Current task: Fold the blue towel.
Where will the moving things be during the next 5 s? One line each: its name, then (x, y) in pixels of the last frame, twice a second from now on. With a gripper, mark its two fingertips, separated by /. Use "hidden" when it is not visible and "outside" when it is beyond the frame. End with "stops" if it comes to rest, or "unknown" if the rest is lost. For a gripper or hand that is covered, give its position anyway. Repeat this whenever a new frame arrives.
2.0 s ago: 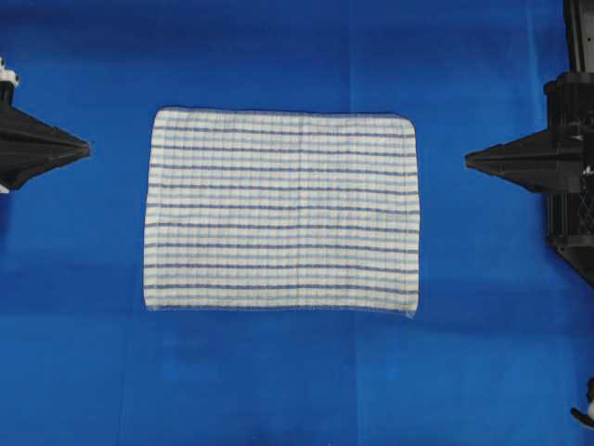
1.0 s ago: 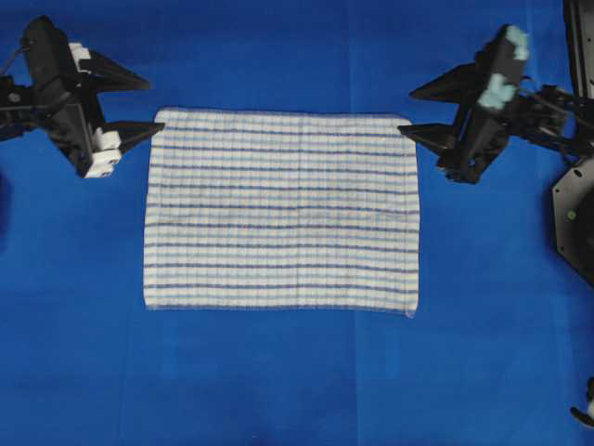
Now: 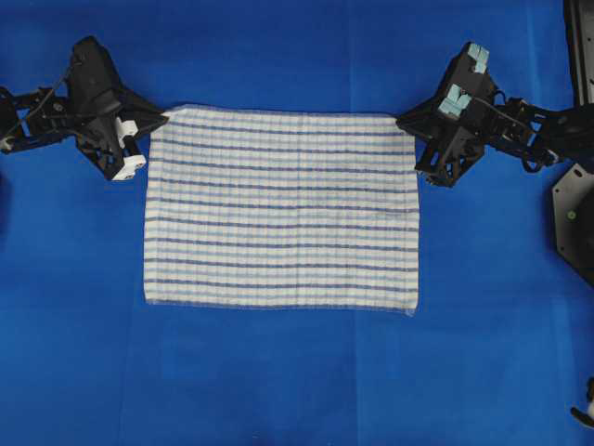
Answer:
blue-striped white towel: (282, 208) (282, 208) (282, 211) (281, 229) (281, 249) (280, 255) stops
robot's left gripper: (164, 116)/(166, 121) (167, 114)/(169, 119) (165, 117)/(167, 123) (159, 171)/(160, 177) (142, 229)/(141, 236) (145, 252)/(144, 259) (154, 234)/(143, 282) (164, 194)/(161, 239) (179, 182)/(181, 220) (184, 207)/(184, 215) (177, 214)/(177, 219)
robot's right gripper: (401, 124)/(402, 121) (399, 122)/(401, 120) (399, 124)/(400, 121) (402, 173)/(403, 170) (412, 219)/(413, 216) (407, 252)/(407, 248) (398, 278)/(402, 240) (393, 248)/(403, 199) (386, 228)/(400, 185) (387, 217)/(392, 205) (388, 212)/(388, 210)

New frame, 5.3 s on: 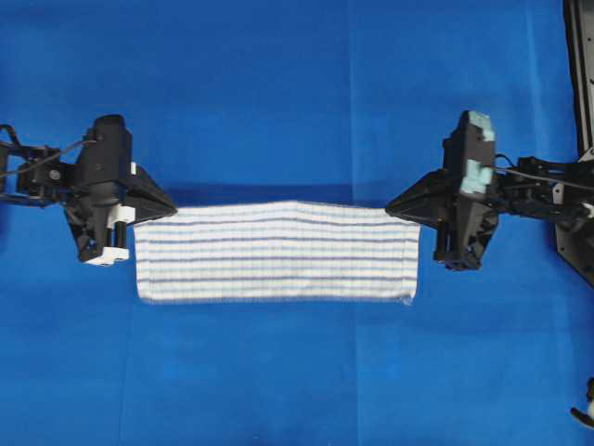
blue-striped white towel: (277, 253) (285, 231) (303, 211) (334, 194) (364, 179) (345, 185) (316, 192) (306, 199) (302, 196) (299, 189) (298, 187)
robot's left gripper: (173, 207)/(173, 213) (174, 219)/(174, 225) (229, 250)/(229, 255) (318, 265)/(318, 271) (379, 277)/(380, 284) (344, 275)/(345, 280) (286, 266)/(288, 271) (281, 264)/(282, 268) (265, 239)/(279, 275) (239, 238)/(256, 287) (203, 206)/(207, 265)
robot's right gripper: (390, 210)/(391, 208) (389, 194)/(390, 191) (369, 112)/(370, 110) (352, 54)/(353, 52) (369, 40)/(370, 38) (334, 51)/(335, 49) (289, 55)/(290, 53) (283, 72)/(285, 68) (271, 94)/(295, 49) (274, 88)/(298, 41) (325, 110)/(345, 57)

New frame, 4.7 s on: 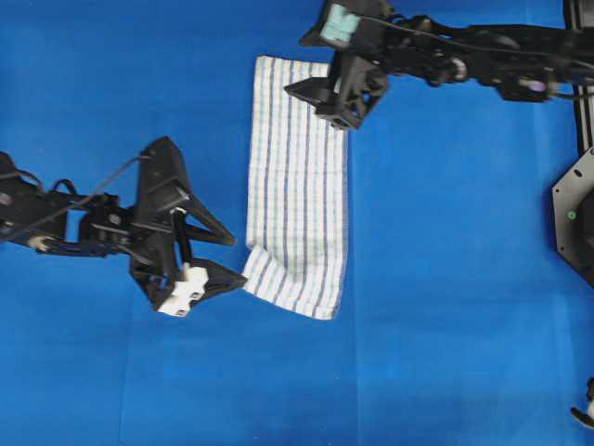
blue-striped white towel: (298, 187) (298, 187) (298, 187) (298, 187) (298, 187) (298, 186) (298, 184) (298, 179) (297, 161) (297, 162) (296, 186)
robot's left gripper: (232, 233)/(246, 285) (185, 199)/(186, 259) (183, 157)/(190, 217) (235, 55)/(256, 112) (247, 35)/(274, 85) (255, 47)/(281, 89) (273, 79)/(276, 84) (270, 74)/(273, 79) (259, 51)/(262, 56) (261, 52)/(264, 58) (249, 117)/(250, 124)
robot's right gripper: (284, 87)/(307, 38) (348, 127)/(366, 73) (363, 133)/(382, 79) (351, 87)/(379, 42) (336, 80)/(366, 41) (334, 87)/(364, 51) (343, 77)/(346, 73) (333, 64)/(336, 60) (329, 48)/(332, 44) (337, 51)/(340, 47) (346, 108)/(349, 104)

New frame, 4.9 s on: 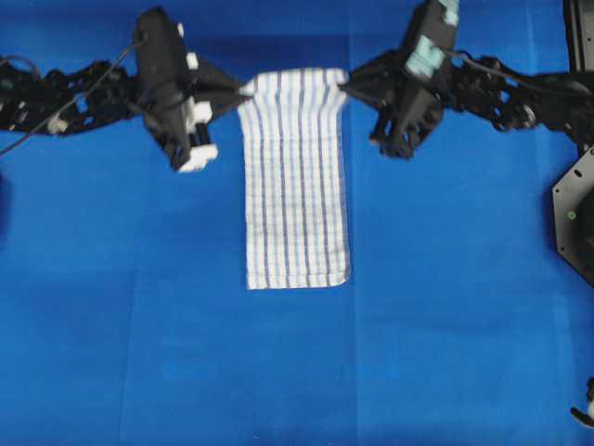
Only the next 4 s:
blue-striped white towel: (296, 178) (296, 213) (296, 222) stops
robot's left gripper: (248, 94)/(250, 101) (254, 198)/(254, 205) (256, 235)/(257, 242) (255, 240)/(256, 255) (248, 231)/(251, 271) (216, 214)/(215, 258) (147, 185)/(141, 233) (88, 183)/(76, 231) unknown
robot's right gripper: (344, 89)/(347, 85) (343, 171)/(345, 166) (342, 215)/(343, 210) (341, 239)/(342, 234) (336, 262)/(346, 219) (345, 260)/(354, 204) (411, 232)/(411, 167) (456, 216)/(455, 151) unknown

